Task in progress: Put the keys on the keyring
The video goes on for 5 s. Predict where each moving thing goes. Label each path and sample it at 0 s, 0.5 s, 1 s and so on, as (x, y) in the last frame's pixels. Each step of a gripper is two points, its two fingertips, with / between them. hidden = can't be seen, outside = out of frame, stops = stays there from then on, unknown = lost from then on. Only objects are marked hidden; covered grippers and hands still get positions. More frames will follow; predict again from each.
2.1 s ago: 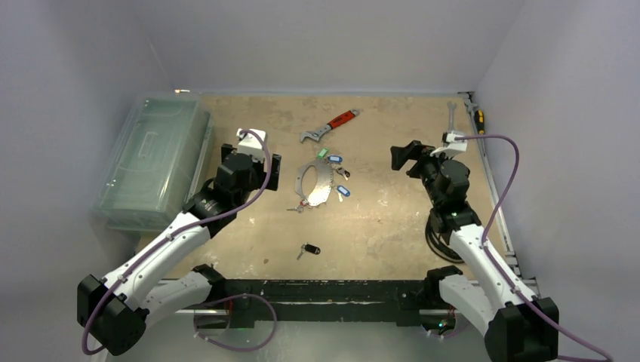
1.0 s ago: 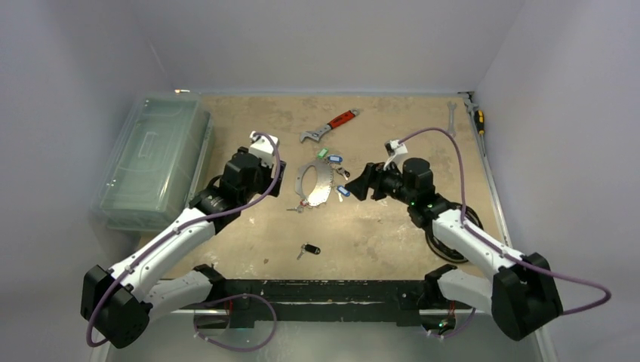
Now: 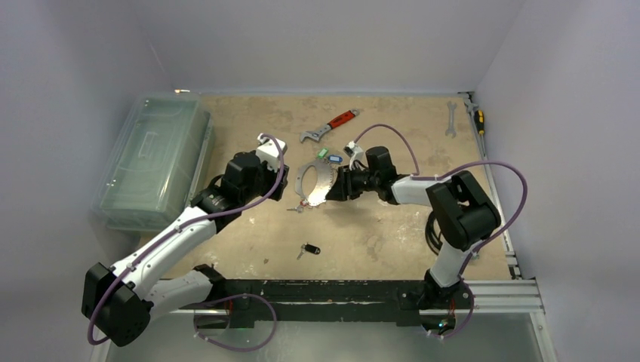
metal keyring plate with tagged keys: (317, 183) (317, 183) (317, 183) (316, 183) (315, 184) (318, 189) (322, 216) (324, 241) (317, 247) (324, 250) (323, 250)
robot's left gripper: (270, 173)/(286, 182) (271, 174)/(286, 182) (272, 174)/(287, 182) (272, 174)/(287, 182) (273, 174)/(287, 182) (293, 178)/(304, 192) (303, 198)/(306, 216) (311, 212)/(310, 223) (319, 222)/(318, 231) (320, 226)/(319, 233) (319, 231)/(319, 233)
robot's right gripper: (325, 196)/(331, 194) (321, 199)/(326, 197) (320, 199)/(323, 198) (319, 200)/(322, 199) (320, 201)/(320, 201) (324, 197)/(324, 197) (320, 212)/(320, 212) (325, 225)/(324, 225) (321, 231)/(320, 231) stops

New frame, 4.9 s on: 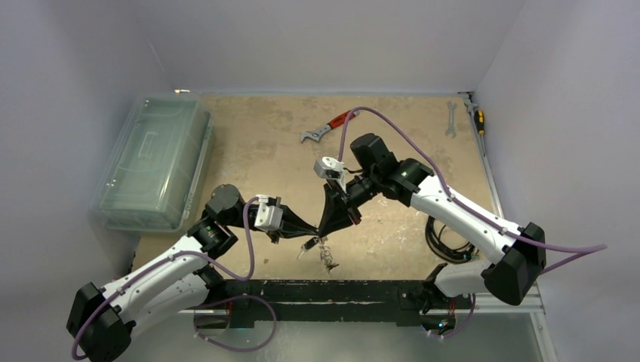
metal keyring plate with tagged keys: (325, 251) (320, 247) (321, 246) (320, 244) (318, 243) (319, 238) (328, 232) (340, 261) stops
robot's left gripper: (319, 231)/(319, 233) (317, 229)/(316, 231) (315, 226)/(315, 228) (315, 221)/(315, 223) (316, 218)/(316, 220) (312, 202)/(313, 218) (316, 203)/(316, 215) (323, 198)/(324, 209) (310, 187)/(317, 202) stops
robot's right gripper: (318, 234)/(318, 234) (316, 229)/(311, 213) (321, 217)/(322, 196) (319, 225)/(318, 211) (314, 222)/(314, 222) (317, 215)/(317, 215) (326, 204)/(326, 203) (327, 205)/(327, 205) (341, 210)/(366, 201) (358, 249)/(374, 250) (360, 255)/(366, 256)

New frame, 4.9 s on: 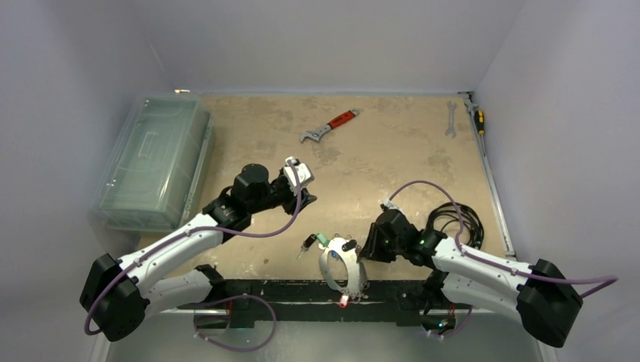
metal keyring plate with tagged keys: (342, 266) (339, 266) (345, 259) (347, 253) (351, 233) (353, 246) (358, 254) stops
robot's left gripper: (309, 184)/(316, 197) (310, 185)/(317, 198) (318, 193)/(322, 207) (331, 209)/(331, 221) (340, 213)/(339, 224) (343, 213)/(344, 222) (334, 204)/(337, 213) (330, 206)/(334, 217) (319, 198)/(324, 209) (321, 211)/(323, 224) (333, 255)/(335, 265)
robot's right gripper: (360, 255)/(367, 256) (361, 254)/(361, 254) (361, 241)/(361, 241) (358, 232)/(358, 232) (353, 222)/(353, 222) (352, 219)/(352, 219) (357, 218)/(372, 218) (362, 246)/(383, 250) (356, 249)/(374, 249) (346, 253)/(363, 251) (338, 239)/(356, 237)

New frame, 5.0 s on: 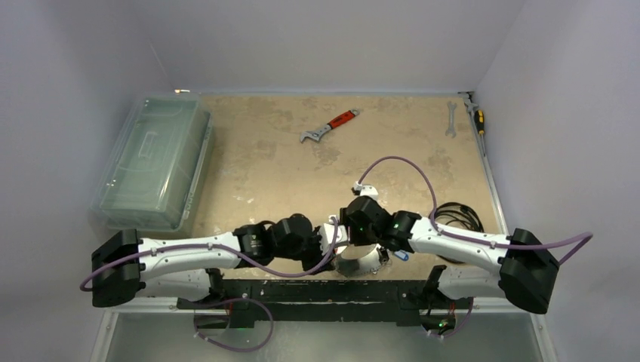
metal keyring plate with tagged keys: (360, 255) (360, 255) (360, 255) (360, 255) (360, 255) (361, 254) (363, 251) (355, 247) (340, 243) (348, 241) (349, 241)
robot's left gripper: (332, 257)/(335, 267) (332, 266)/(338, 269) (332, 262)/(340, 270) (335, 262)/(339, 270) (336, 262)/(339, 268) (339, 263)/(340, 265) (345, 259)/(345, 261) (348, 236)/(349, 237) (345, 217)/(346, 218) stops
robot's right gripper: (339, 237)/(356, 236) (344, 229)/(362, 228) (345, 232)/(362, 231) (346, 232)/(363, 231) (347, 232)/(364, 231) (348, 233)/(365, 232) (353, 219)/(369, 218) (358, 209)/(371, 205) (353, 206)/(363, 196) (347, 216)/(356, 206) (352, 218)/(362, 210)

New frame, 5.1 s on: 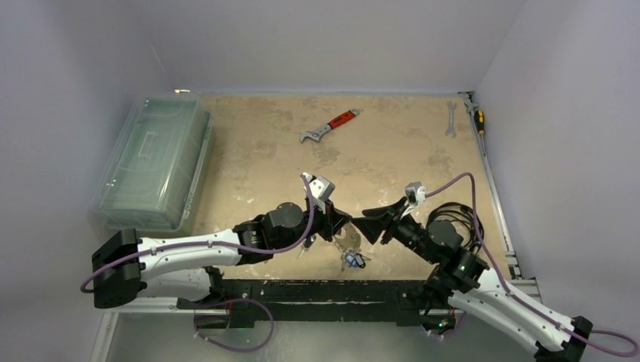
metal keyring plate with tagged keys: (349, 241) (346, 231) (347, 223) (346, 211) (348, 198) (348, 193) (344, 193) (343, 199) (343, 209) (341, 214) (334, 217)
robot's left gripper: (350, 214)/(351, 215) (348, 208)/(349, 208) (347, 199)/(349, 199) (342, 183)/(344, 183) (347, 172)/(349, 172) (349, 169)/(350, 168) (347, 167)/(349, 167) (338, 168)/(339, 169) (341, 173)/(343, 175) (340, 183)/(341, 185) (337, 188)/(337, 190)
robot's right gripper: (352, 219)/(362, 211) (348, 220)/(359, 210) (345, 217)/(355, 204) (349, 202)/(372, 189) (342, 194)/(369, 182) (351, 177)/(383, 169) (359, 175)/(391, 169) (355, 188)/(377, 172) (349, 203)/(357, 186) (351, 204)/(355, 187) (340, 200)/(341, 191)

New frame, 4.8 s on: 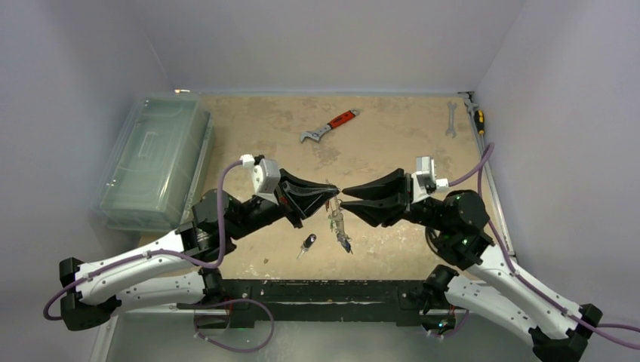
metal keyring plate with tagged keys: (337, 217) (332, 217) (332, 218) (332, 224) (327, 225) (332, 221) (335, 223) (336, 214) (338, 215) (341, 207) (352, 203)
robot's left gripper: (337, 186)/(338, 188) (337, 190)/(338, 192) (337, 190)/(338, 192) (339, 192)/(339, 194) (343, 196)/(344, 198) (345, 198)/(346, 200) (346, 184)/(353, 211) (312, 155)/(335, 183) (280, 163)/(309, 188) (279, 186)/(301, 213) (298, 214)/(311, 236)
robot's right gripper: (341, 201)/(343, 189) (339, 195)/(340, 191) (335, 202)/(335, 195) (337, 203)/(337, 196) (335, 203)/(335, 200) (336, 203)/(336, 203) (337, 199)/(337, 199) (339, 193)/(339, 193) (344, 199)/(344, 199) (346, 187)/(346, 187) (360, 181)/(360, 181)

